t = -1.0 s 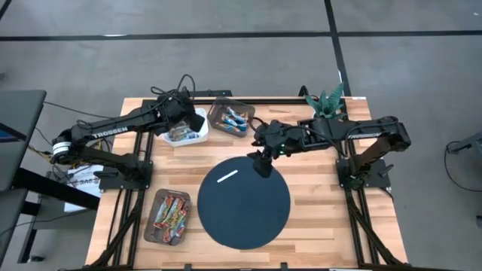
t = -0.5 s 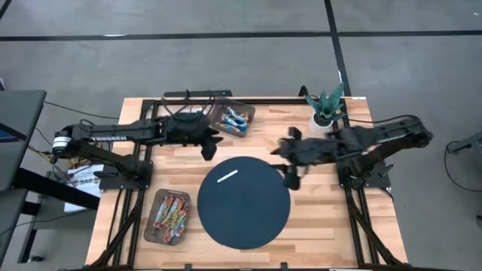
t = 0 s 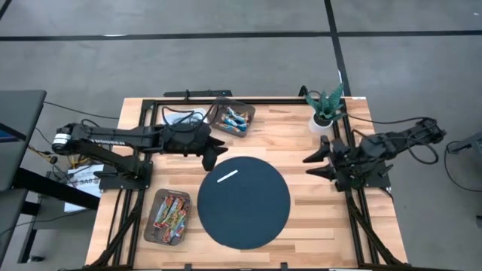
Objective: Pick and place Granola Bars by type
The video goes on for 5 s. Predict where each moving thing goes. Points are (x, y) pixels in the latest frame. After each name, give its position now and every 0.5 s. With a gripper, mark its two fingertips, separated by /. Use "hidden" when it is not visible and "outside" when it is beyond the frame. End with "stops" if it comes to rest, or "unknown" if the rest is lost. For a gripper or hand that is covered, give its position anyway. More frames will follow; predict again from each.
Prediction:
robot's left gripper: (225, 143)/(228, 148) (231, 130)/(234, 135) (233, 136)/(235, 141) (233, 145)/(234, 152) (228, 170)/(227, 178) (198, 170)/(197, 177) (188, 175)/(186, 182) (185, 178)/(182, 185) (146, 217)/(138, 219) (153, 214)/(145, 217) (187, 157)/(187, 165)
robot's right gripper: (306, 172)/(303, 162) (328, 173)/(321, 164) (316, 183)/(310, 174) (305, 179)/(302, 170) stops

